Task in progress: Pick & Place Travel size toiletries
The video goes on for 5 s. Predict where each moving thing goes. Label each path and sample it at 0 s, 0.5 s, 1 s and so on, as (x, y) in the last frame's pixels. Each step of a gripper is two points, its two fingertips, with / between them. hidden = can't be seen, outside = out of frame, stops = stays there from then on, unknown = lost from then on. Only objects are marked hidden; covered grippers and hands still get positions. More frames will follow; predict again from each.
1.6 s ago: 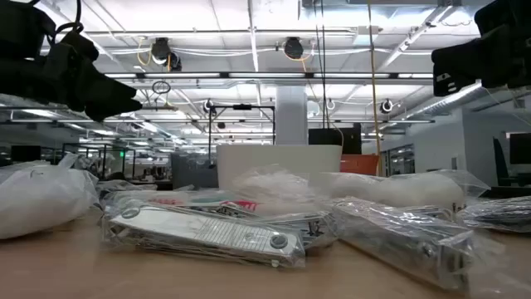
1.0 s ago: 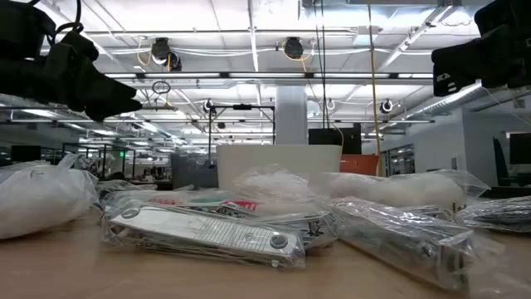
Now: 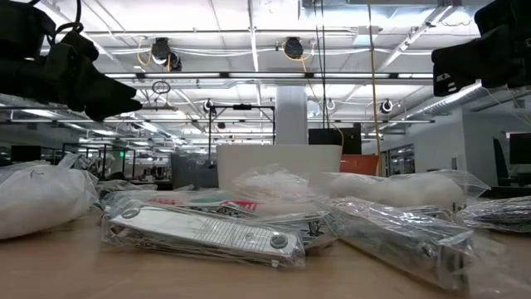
robot's right gripper: (436, 71)/(436, 72) (436, 71)/(436, 72) (436, 71)/(436, 72) (436, 71)/(436, 72) (436, 71)/(436, 71) (431, 56)/(430, 56) outside/(392, 8) (396, 108)/(375, 120) (419, 201)/(395, 195) (421, 220)/(401, 212) (416, 219)/(409, 216)

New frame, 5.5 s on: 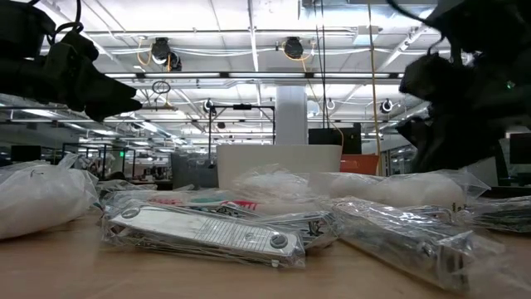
brown round mirror in plastic wrap: hidden hidden hidden hidden hidden (373, 179) (373, 135) (368, 89) (352, 90) (336, 99) hidden
robot's right gripper: (405, 199)/(404, 199) (411, 194)/(384, 190) (411, 242)/(385, 226) (399, 229)/(386, 223) (387, 218)/(383, 217) (381, 212)/(381, 212) (367, 141)/(367, 141) (371, 81)/(371, 81) (343, 92)/(343, 92) (325, 100)/(325, 100) (321, 129)/(321, 129)

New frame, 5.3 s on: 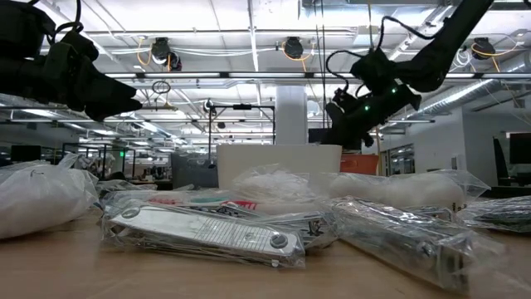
black round mirror in plastic wrap: (503, 214) (503, 214) (503, 214) (503, 214) (503, 214) (503, 214) (486, 208) (465, 200) (455, 198) (450, 199) (448, 199)
clear bag of cotton balls: (398, 192) (398, 192) (398, 192) (398, 192) (398, 192) (398, 192) (387, 192) (373, 193) stops
robot's right gripper: (319, 154)/(319, 154) (320, 155)/(320, 155) (318, 154)/(322, 156) (307, 125)/(309, 130) (365, 65)/(355, 75) outside/(473, 177) outside (458, 223)/(449, 205) (443, 178)/(437, 174) (476, 221)/(452, 214) (469, 228)/(456, 222)

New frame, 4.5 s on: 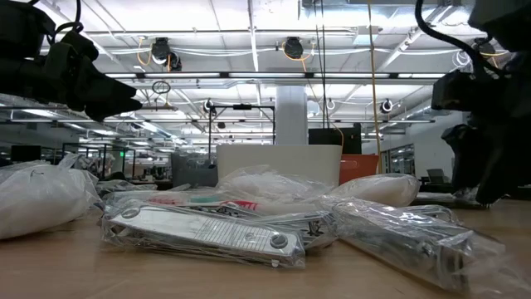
black round mirror in plastic wrap: (450, 199) (448, 199) (441, 179) (444, 189) (420, 156) (396, 113) (356, 89) (344, 102) (342, 146) hidden hidden
robot's right gripper: (476, 221)/(452, 214) (469, 228)/(456, 222) (464, 226)/(463, 226) (455, 215)/(455, 215) (428, 139)/(428, 139) (413, 86)/(413, 86) (357, 59)/(357, 59) (346, 92)/(346, 92) (338, 138)/(338, 138) (334, 139)/(337, 139) (322, 89)/(323, 96)

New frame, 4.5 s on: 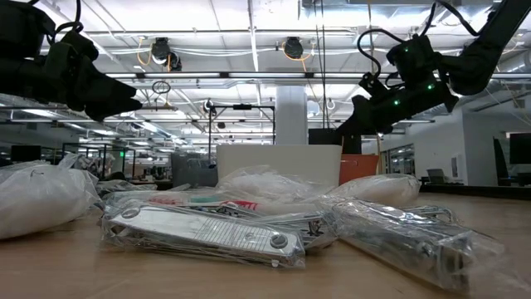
robot's left gripper: (144, 106)/(138, 95) (144, 106)/(138, 95) (144, 106)/(138, 95) (144, 106)/(138, 95) (144, 106)/(138, 94) (145, 100)/(139, 87) (145, 99)/(141, 73) (155, 96)/(158, 72) (110, 181)/(130, 172) (97, 213)/(121, 212) (127, 208)/(128, 208)
robot's right gripper: (334, 139)/(337, 139) (322, 89)/(323, 96) (344, 64)/(331, 78) (436, 41)/(411, 60) (426, 60)/(416, 66) (429, 60)/(421, 66) (427, 57)/(419, 63) (427, 58)/(419, 64) (427, 70)/(419, 75) stops

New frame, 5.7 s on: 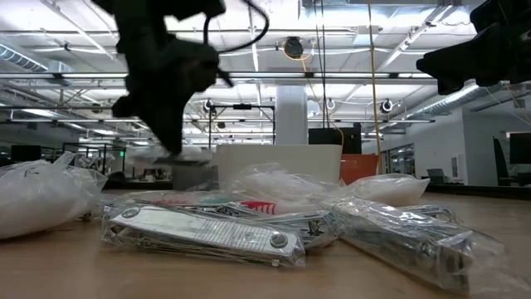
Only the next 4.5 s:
black round mirror in plastic wrap: (173, 158) (257, 70) (306, 15) (332, 25) (351, 41) (352, 40) (353, 36) (358, 33) (371, 41) (381, 52)
robot's left gripper: (182, 154)/(182, 154) (264, 66)/(264, 66) outside (343, 26)/(343, 26) (352, 43)/(352, 43) (351, 45)/(351, 45) (352, 43)/(352, 43) outside (296, 9)/outside (244, 14)/outside
robot's right gripper: (427, 71)/(419, 76) (423, 74)/(416, 79) (417, 66)/(411, 71) (396, 62)/(385, 63) (378, 60)/(363, 57) (370, 55)/(354, 52) (367, 47)/(361, 47) (376, 43)/(374, 43) (394, 33)/(392, 34) (400, 52)/(398, 53)

